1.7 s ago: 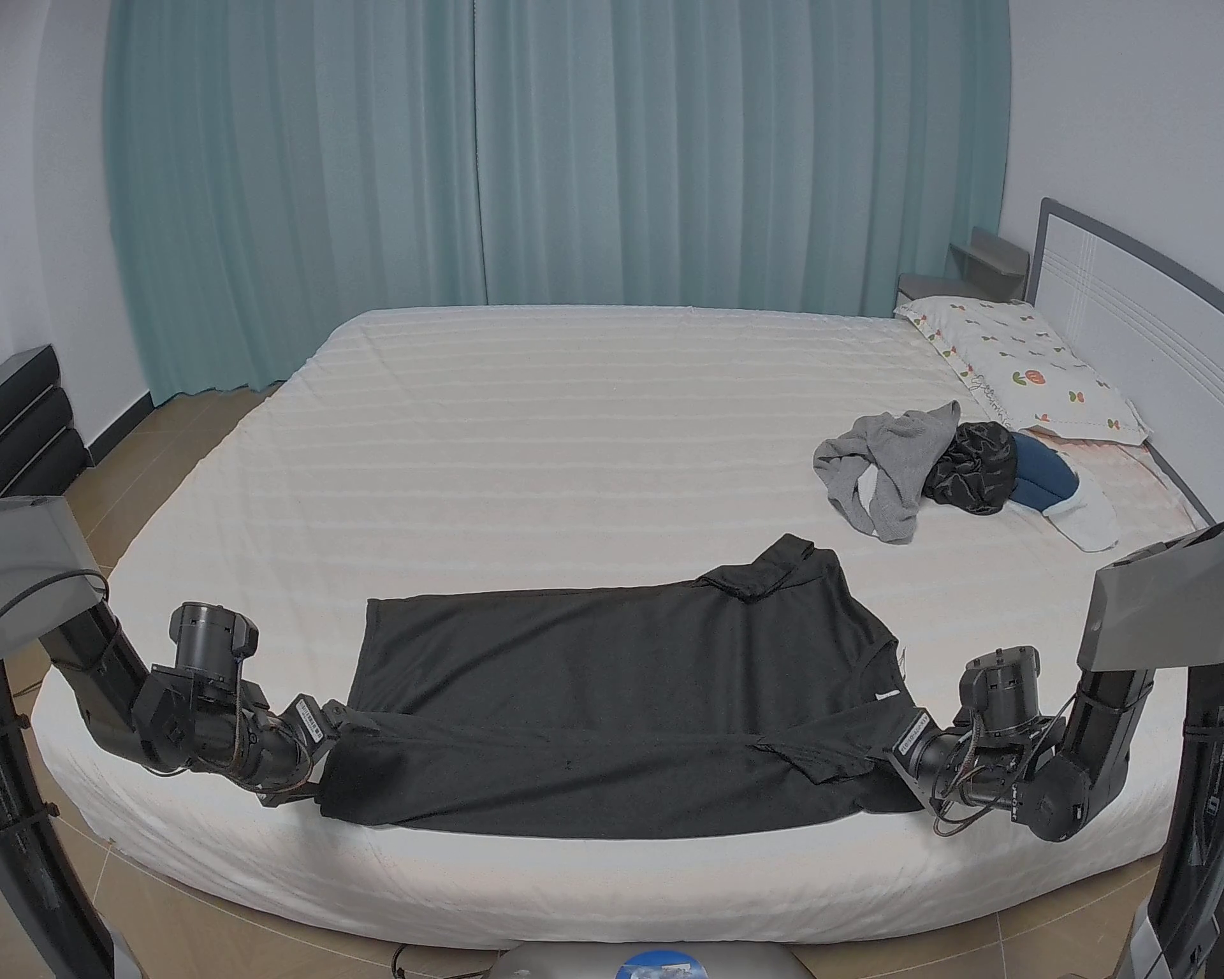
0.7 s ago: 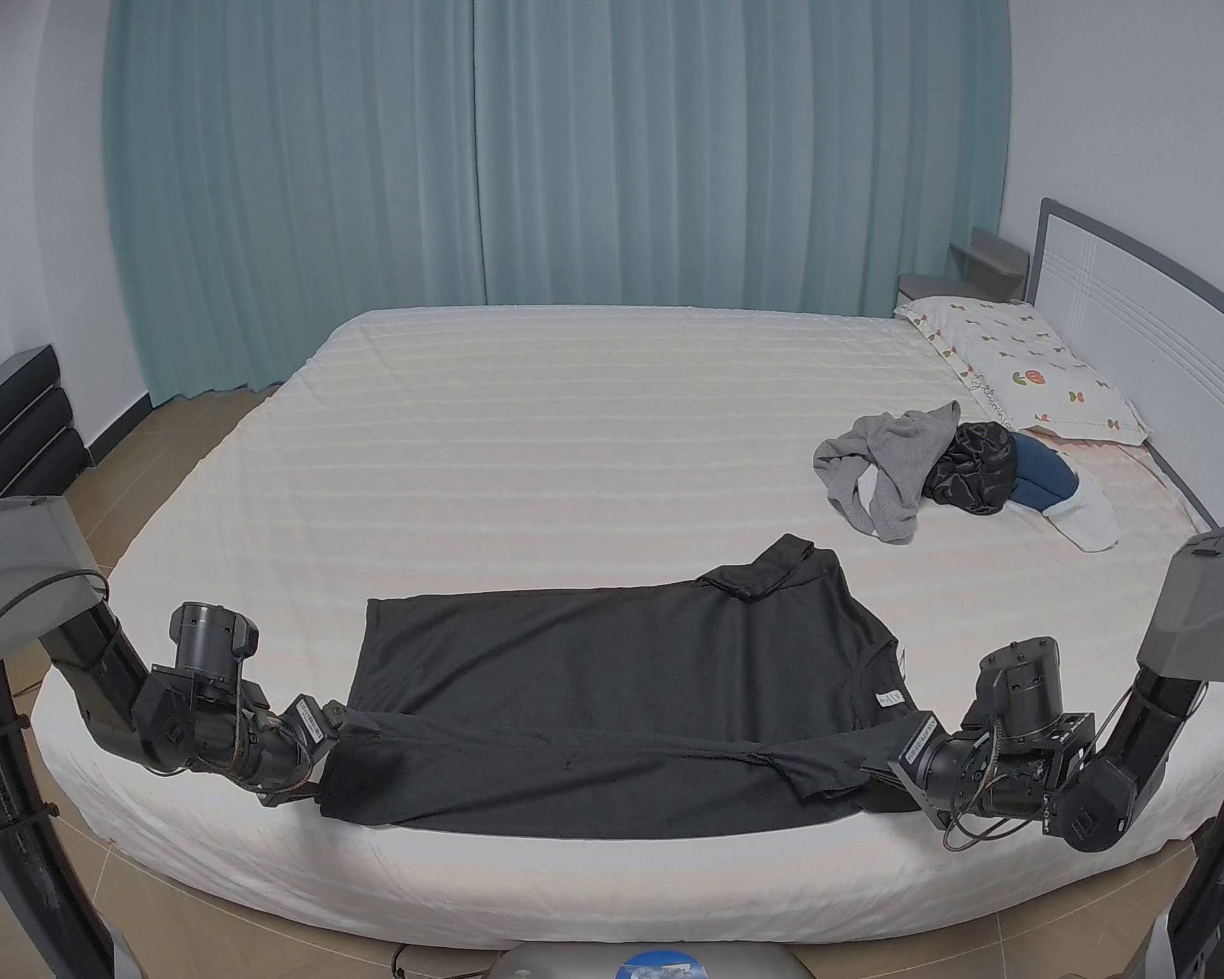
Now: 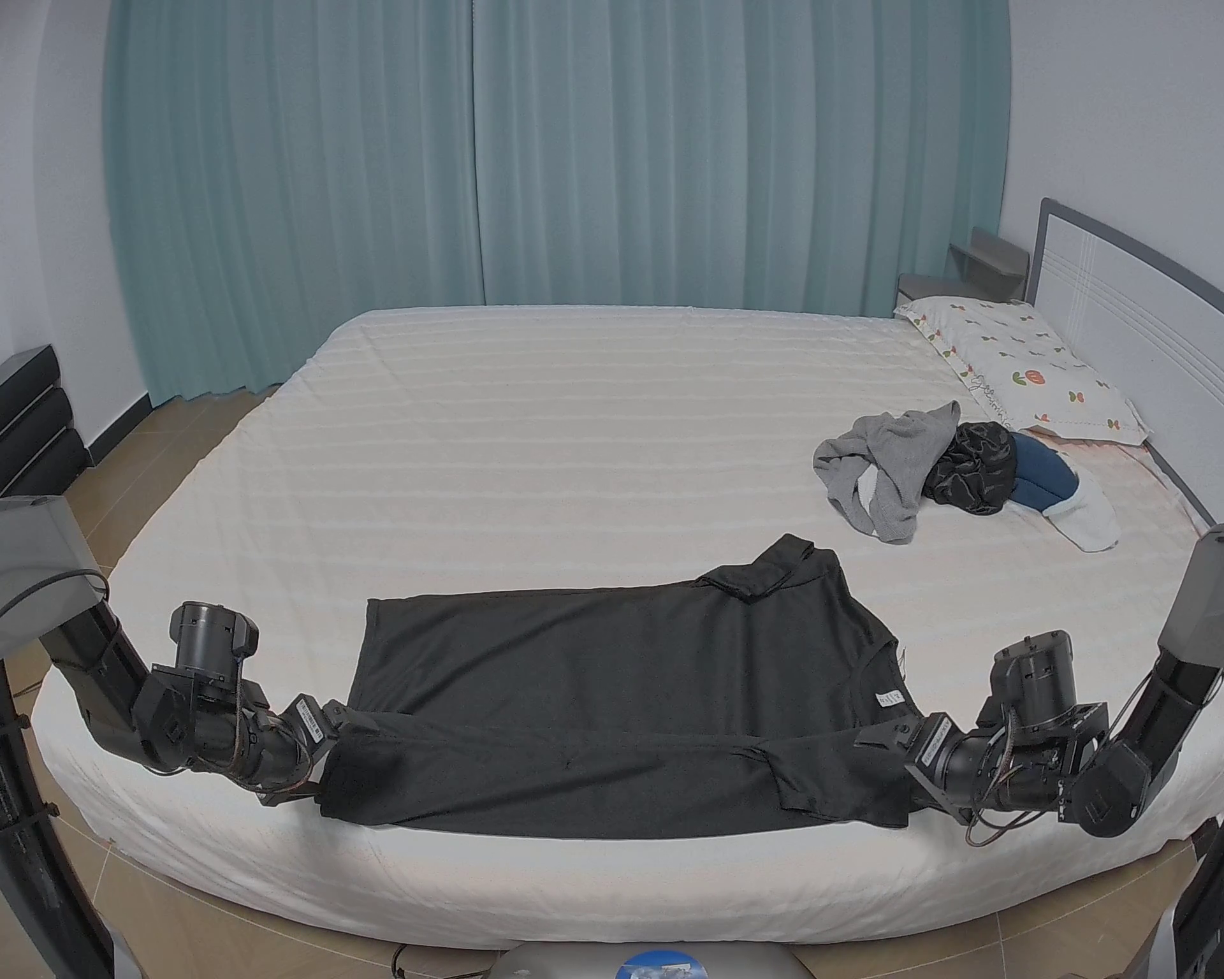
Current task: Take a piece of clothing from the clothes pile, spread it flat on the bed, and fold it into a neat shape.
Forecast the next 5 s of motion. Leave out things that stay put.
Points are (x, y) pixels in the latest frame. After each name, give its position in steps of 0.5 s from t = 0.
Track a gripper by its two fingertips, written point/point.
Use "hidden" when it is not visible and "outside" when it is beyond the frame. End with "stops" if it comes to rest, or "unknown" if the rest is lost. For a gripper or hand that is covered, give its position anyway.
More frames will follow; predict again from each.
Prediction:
black T-shirt: (635, 708) (636, 728) (637, 738) stops
robot's left gripper: (320, 787)/(375, 732) (316, 781)/(371, 726) (314, 761)/(371, 707) (324, 757)/(384, 712) (354, 745)/(357, 743) (330, 737)/(333, 735) stops
robot's right gripper: (864, 730)/(917, 786) (887, 705)/(934, 764) (883, 703)/(931, 760) (882, 686)/(928, 739) (895, 686)/(939, 740) (891, 698)/(938, 737) (880, 716)/(931, 742) (904, 736)/(915, 740) (909, 738)/(932, 748) (903, 741)/(950, 757) (927, 765)/(930, 765)

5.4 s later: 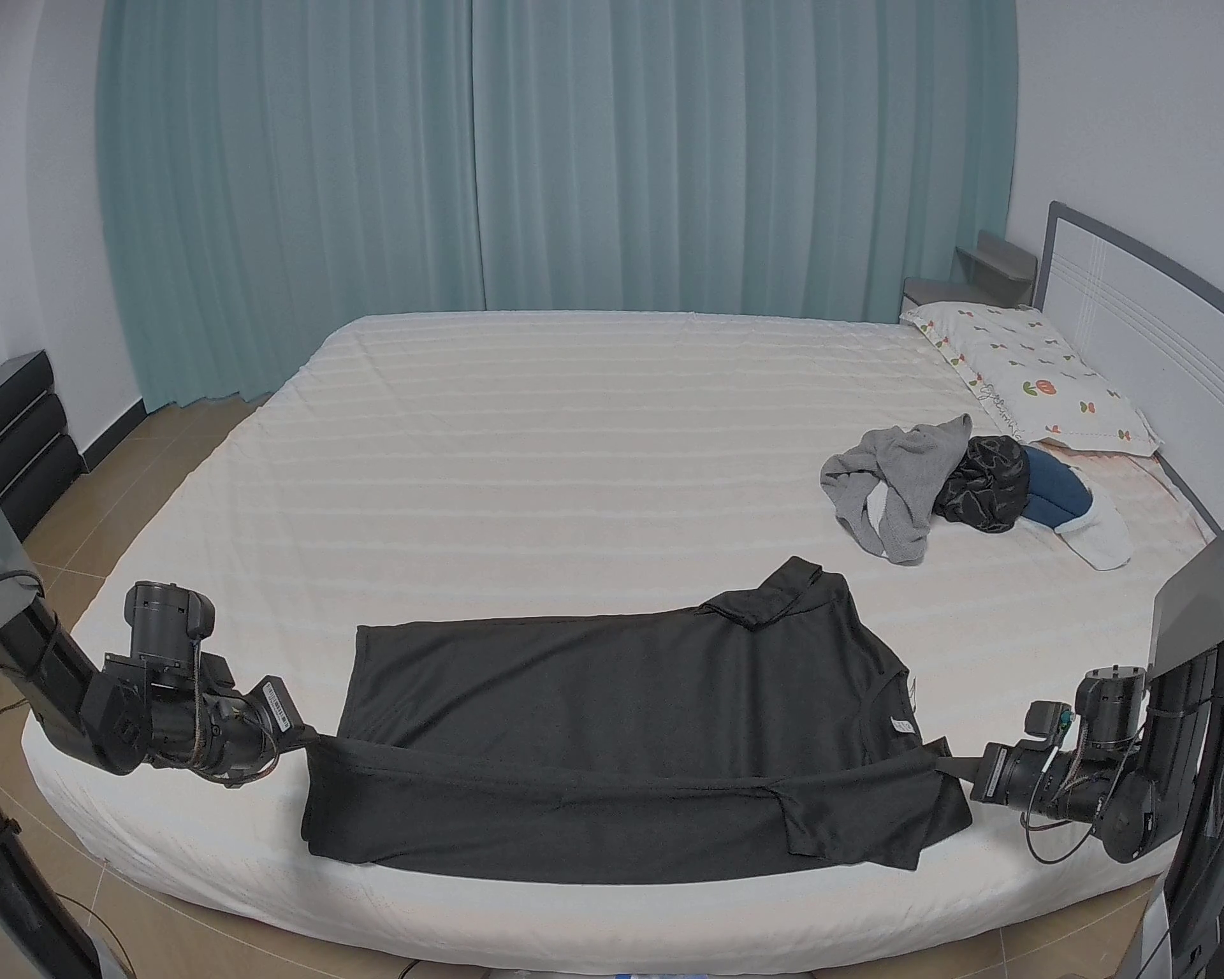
robot's left gripper: (312, 739)/(316, 736) (293, 750)/(296, 747) (282, 766)/(285, 764) (278, 794)/(281, 792) (266, 788)/(270, 786) (256, 785)/(260, 783) (276, 776)/(280, 774) (305, 766)/(309, 764) (290, 787)/(356, 745) (289, 780)/(349, 729) (289, 783)/(349, 731)
robot's right gripper: (943, 754)/(946, 755) (956, 738)/(959, 739) (962, 741)/(964, 742) (969, 755)/(972, 756) (980, 749)/(983, 750) (985, 745)/(988, 746) (975, 744)/(977, 745) (942, 725)/(945, 726) (905, 703)/(946, 734) (913, 689)/(945, 734) (912, 694)/(943, 738)

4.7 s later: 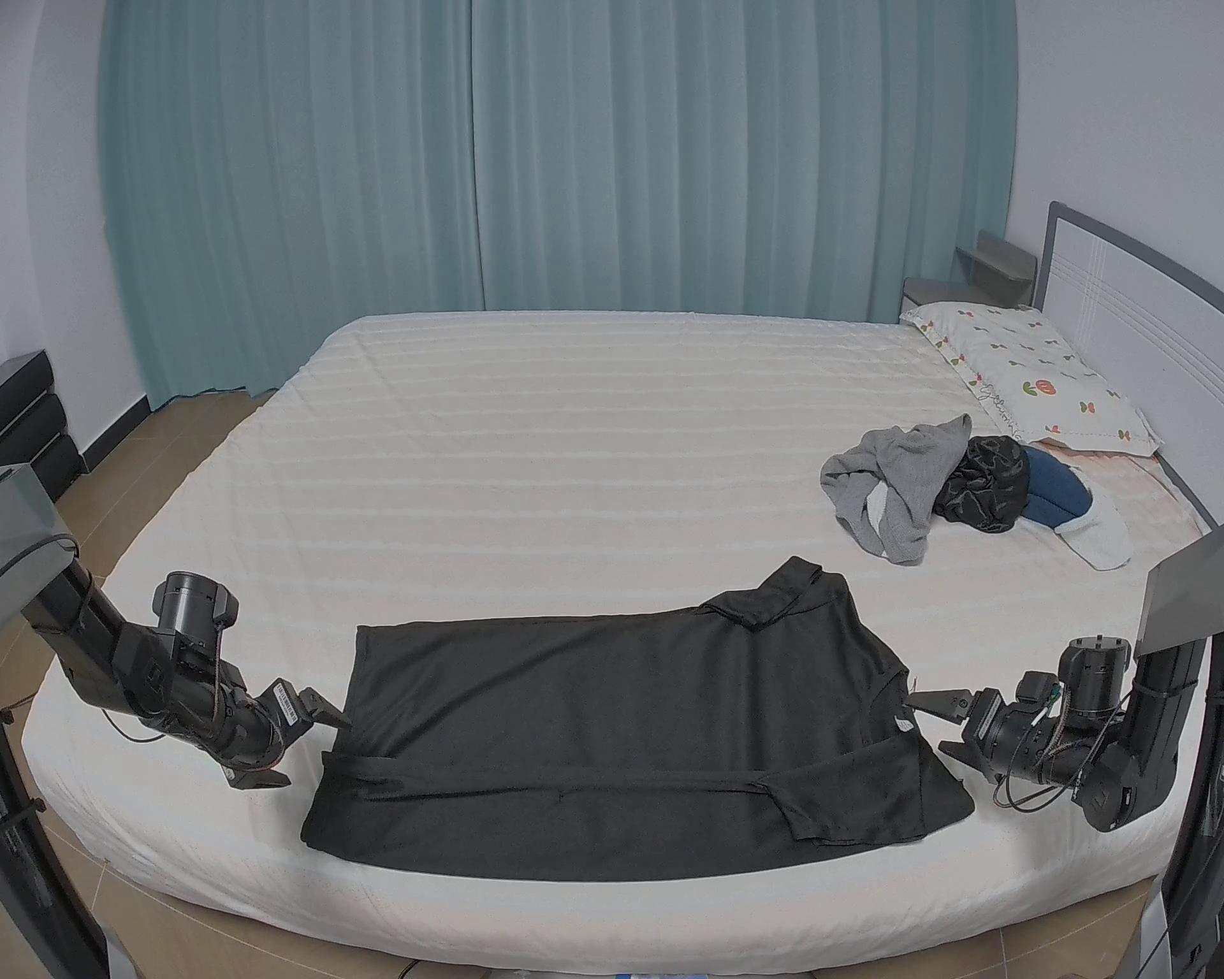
robot's left gripper: (289, 780)/(348, 728) (290, 783)/(349, 730) (294, 728)/(350, 673) (337, 650)/(393, 603) (351, 649)/(404, 610) (356, 650)/(396, 619) (364, 634)/(367, 631) (362, 627)/(365, 624) (361, 628)/(363, 625) (356, 623)/(359, 620) (336, 599)/(338, 595)
robot's right gripper: (913, 692)/(944, 736) (913, 689)/(945, 733) (909, 697)/(941, 740) (906, 706)/(937, 749) (890, 724)/(923, 765) (888, 724)/(921, 765) (883, 660)/(918, 698) (858, 592)/(904, 626) (821, 575)/(867, 602) (850, 586)/(853, 588) (864, 552)/(866, 554)

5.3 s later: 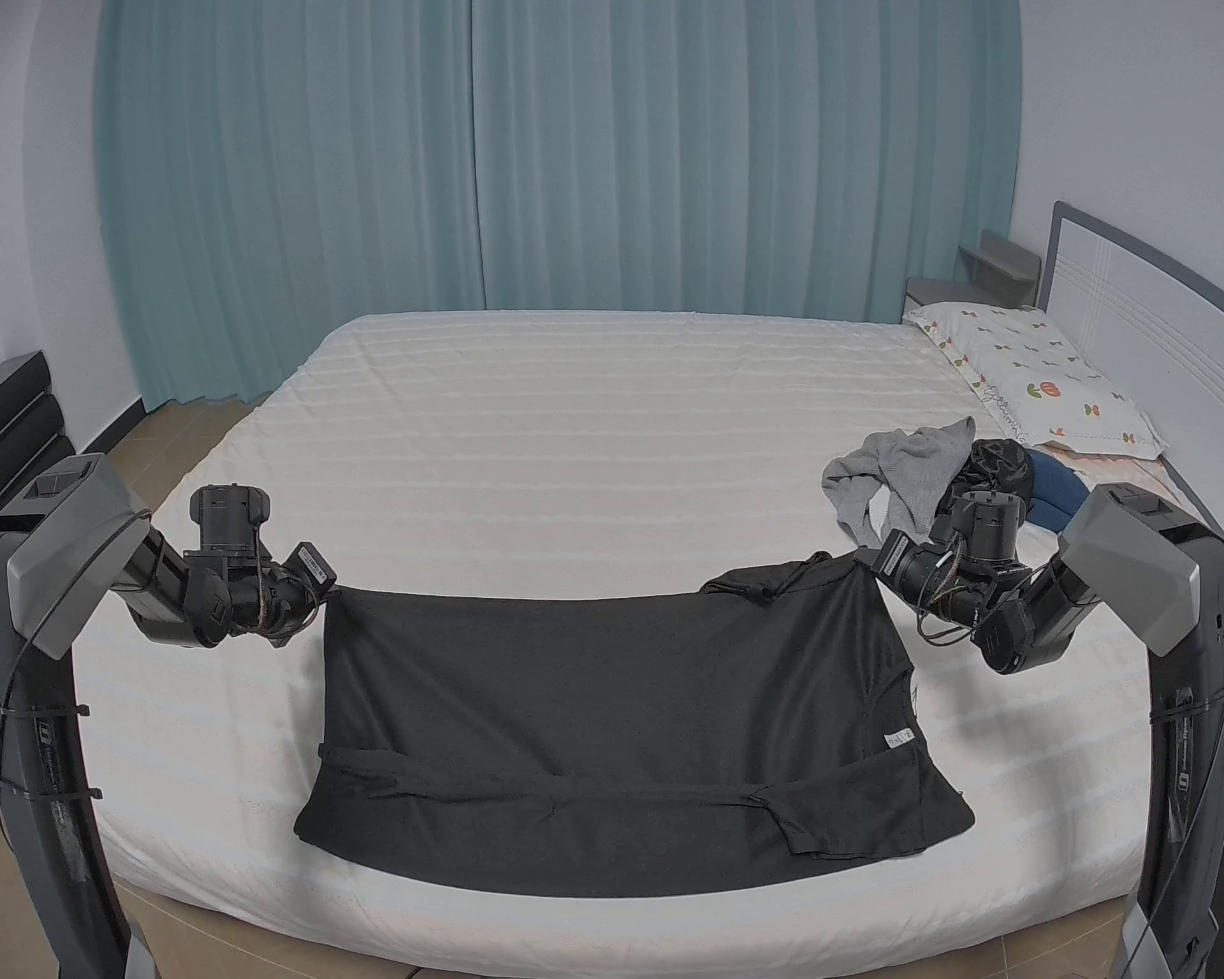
black T-shirt: (631, 736) (631, 734) (631, 732) (627, 734) (629, 734) (629, 736) (633, 755) (639, 774) stops
robot's left gripper: (331, 594)/(334, 591) (332, 596)/(335, 593) (327, 589)/(329, 586) (323, 581)/(326, 578) (322, 589)/(324, 586) (323, 589)/(326, 585) (323, 631)/(326, 629) (318, 666)/(322, 664) (319, 713)/(322, 711) (291, 735)/(346, 693) (306, 671)/(353, 615)
robot's right gripper: (864, 547)/(867, 549) (870, 537)/(873, 540) (879, 547)/(881, 549) (868, 563)/(870, 565) (881, 561)/(884, 563) (885, 568)/(887, 570) (889, 607)/(892, 609) (903, 657)/(906, 659) (912, 702)/(915, 703) (907, 678)/(947, 708) (901, 634)/(935, 679)

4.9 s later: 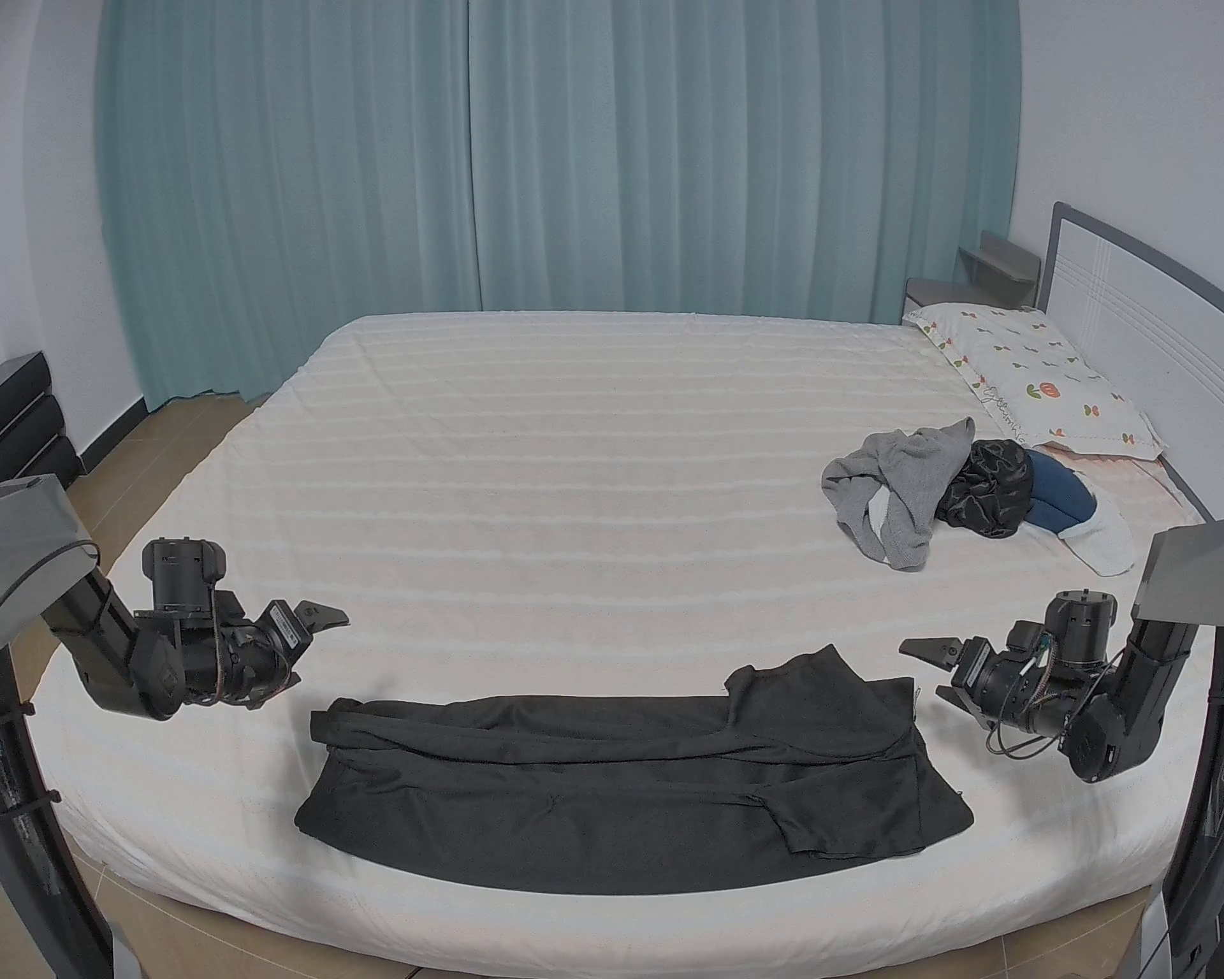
black T-shirt: (641, 782) (641, 782) (641, 774) (640, 752) (639, 734) stops
robot's left gripper: (298, 677)/(345, 622) (335, 701)/(386, 650) (311, 724)/(361, 671) (304, 727)/(354, 673) (324, 696)/(369, 635) (344, 669)/(347, 666) (348, 663)/(352, 659) (348, 660)/(351, 656) (346, 658)/(349, 654) (339, 614)/(342, 610) (340, 594)/(343, 591)
robot's right gripper: (906, 639)/(941, 682) (892, 649)/(923, 699) (897, 669)/(928, 721) (897, 674)/(929, 726) (885, 673)/(921, 724) (876, 648)/(913, 707) (856, 643)/(898, 703) (864, 644)/(908, 705) (876, 673)/(886, 687) (894, 617)/(896, 620) (897, 610)/(902, 618)

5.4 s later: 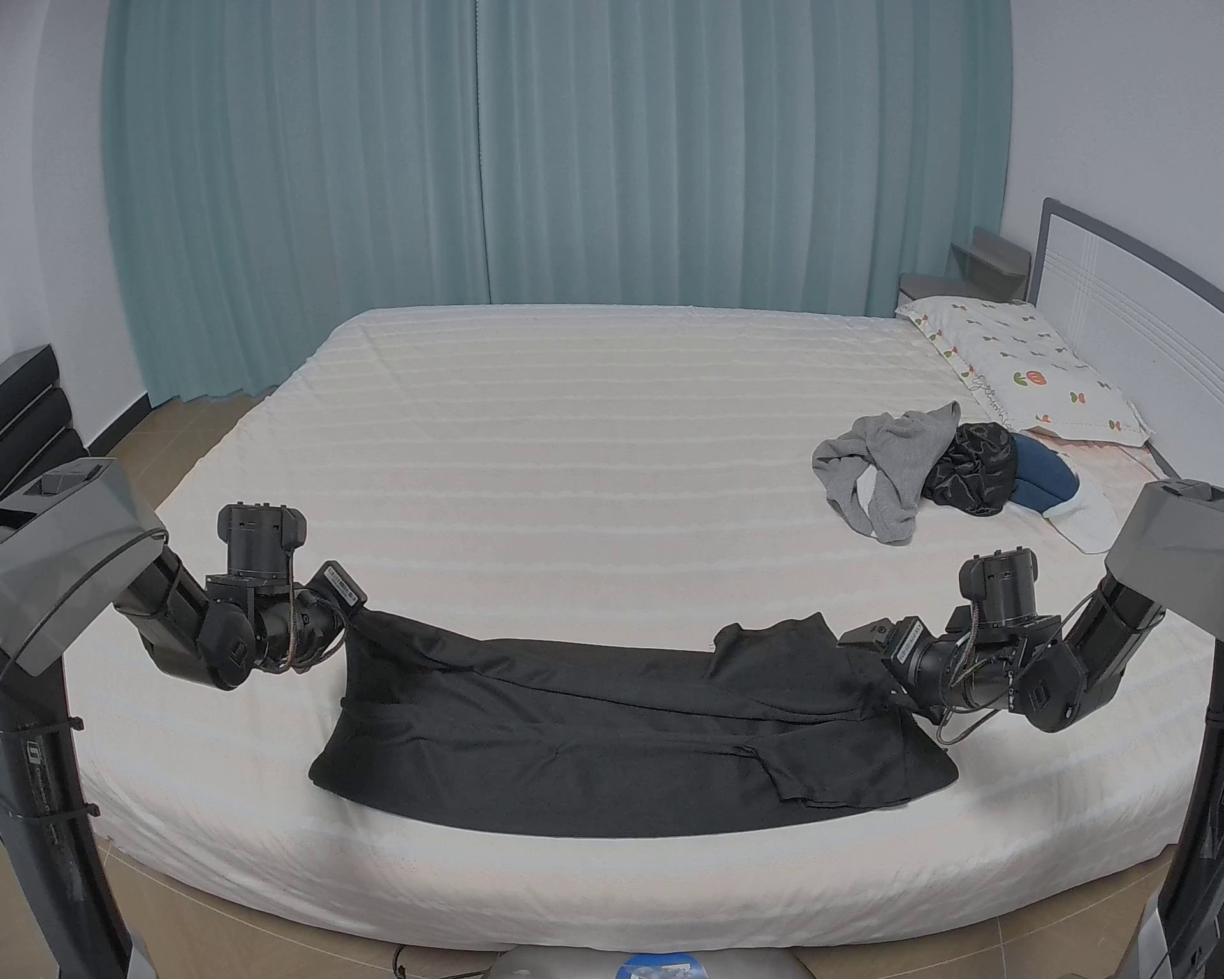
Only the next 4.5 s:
robot's left gripper: (351, 613)/(354, 609) (358, 618)/(361, 615) (354, 615)/(357, 611) (344, 612)/(347, 608) (341, 550)/(345, 546) (346, 548)/(349, 544) (342, 601)/(346, 598) (336, 658)/(357, 646) (310, 631)/(370, 586) (335, 657)/(388, 605)
robot's right gripper: (847, 632)/(894, 688) (823, 651)/(877, 690) (852, 678)/(857, 681) (887, 654)/(890, 656) (902, 552)/(905, 555) (889, 532)/(892, 535) (896, 594)/(899, 597) (885, 692)/(894, 696) (878, 623)/(924, 666) (891, 625)/(926, 685)

